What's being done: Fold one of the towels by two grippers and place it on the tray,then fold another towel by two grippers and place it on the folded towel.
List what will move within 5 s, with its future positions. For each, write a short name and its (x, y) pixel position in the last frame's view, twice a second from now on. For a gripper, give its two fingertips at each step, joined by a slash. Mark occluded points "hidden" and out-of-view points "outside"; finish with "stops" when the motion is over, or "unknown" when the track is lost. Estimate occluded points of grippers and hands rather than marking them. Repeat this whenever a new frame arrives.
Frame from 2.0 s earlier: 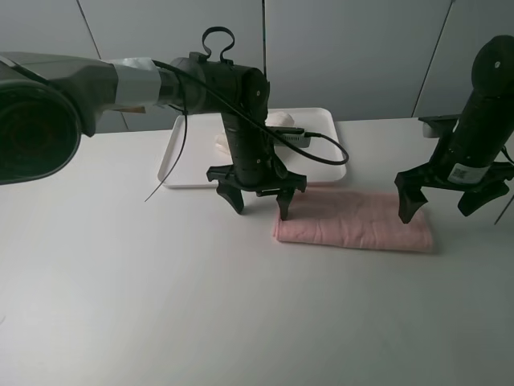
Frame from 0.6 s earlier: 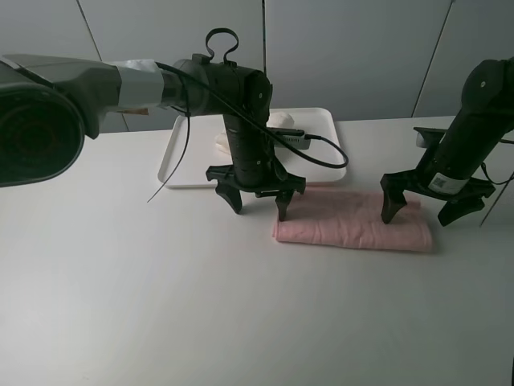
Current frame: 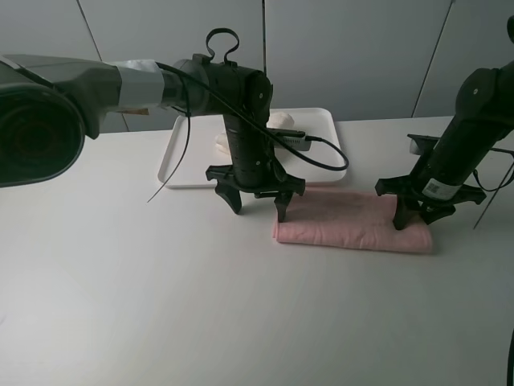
pink towel: (353, 220) (347, 217) (340, 214) (326, 213) (310, 213) (300, 213) (297, 212) (294, 211) (294, 211) (293, 211) (296, 204)
left gripper: (238, 214)/(280, 222) (236, 214)/(279, 222) (235, 213)/(277, 223) (232, 212)/(275, 221) (229, 210)/(271, 219) (229, 180)/(271, 185) (232, 131)/(274, 127) (226, 130)/(268, 123) (221, 129)/(262, 122) (220, 133)/(260, 125) (213, 136)/(252, 131)
right gripper: (398, 229)/(424, 224) (386, 216)/(408, 210) (373, 203)/(392, 197) (348, 198)/(365, 194) (318, 195)/(333, 195) (300, 193)/(313, 195) (283, 184)/(299, 194) (288, 181)/(311, 201) (317, 191)/(348, 211) (303, 203)/(328, 215) (311, 202)/(323, 201)

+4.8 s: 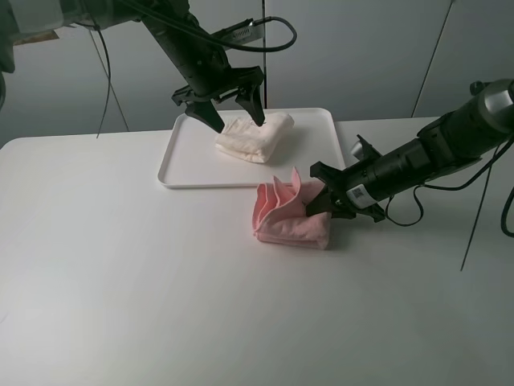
pink towel: (292, 213) (302, 191) (296, 88) (247, 53) (239, 89) (246, 117) (248, 119) stops
left gripper: (220, 133)/(260, 125) (202, 140)/(241, 140) (151, 142)/(189, 145) (151, 162)/(189, 164) (154, 158)/(193, 160) (128, 145)/(170, 147) (85, 124)/(131, 128) (44, 105)/(94, 109) outside outside outside
right gripper: (308, 214)/(320, 215) (317, 183)/(329, 181) (312, 76)/(325, 75) (263, 46)/(274, 52) (253, 85)/(263, 92) (279, 91)/(297, 95) (315, 54)/(347, 58) (349, 19)/(396, 22) outside outside outside

